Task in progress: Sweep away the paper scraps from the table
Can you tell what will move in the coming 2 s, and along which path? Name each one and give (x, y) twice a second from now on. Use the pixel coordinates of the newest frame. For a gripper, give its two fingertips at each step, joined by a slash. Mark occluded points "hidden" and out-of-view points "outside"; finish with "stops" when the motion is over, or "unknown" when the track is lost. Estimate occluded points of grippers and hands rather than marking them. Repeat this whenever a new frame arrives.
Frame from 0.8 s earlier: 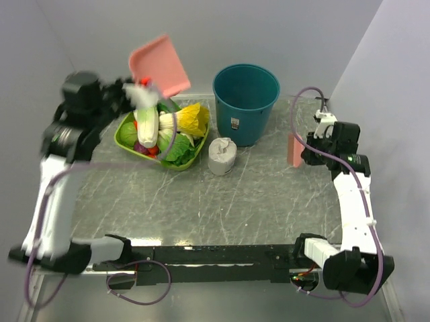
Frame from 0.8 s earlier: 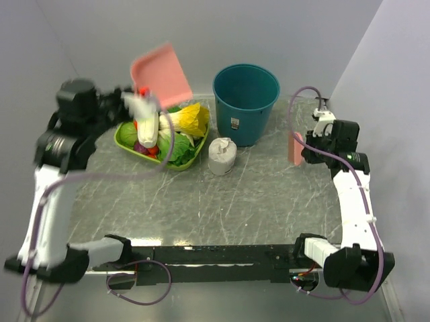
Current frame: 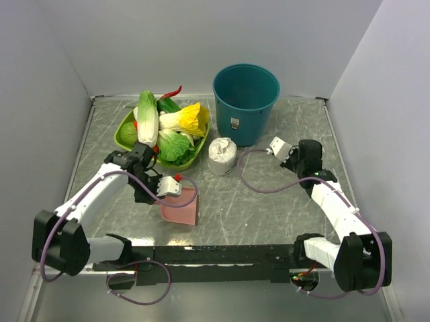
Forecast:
robot's left gripper: (154, 199)/(153, 203) (163, 196)/(163, 202) (163, 192)/(164, 205) (155, 161)/(164, 184) (101, 123)/(128, 125)
robot's right gripper: (298, 159)/(298, 158) (290, 177)/(293, 172) (284, 195)/(289, 184) (280, 195)/(290, 180) (290, 121)/(317, 117)

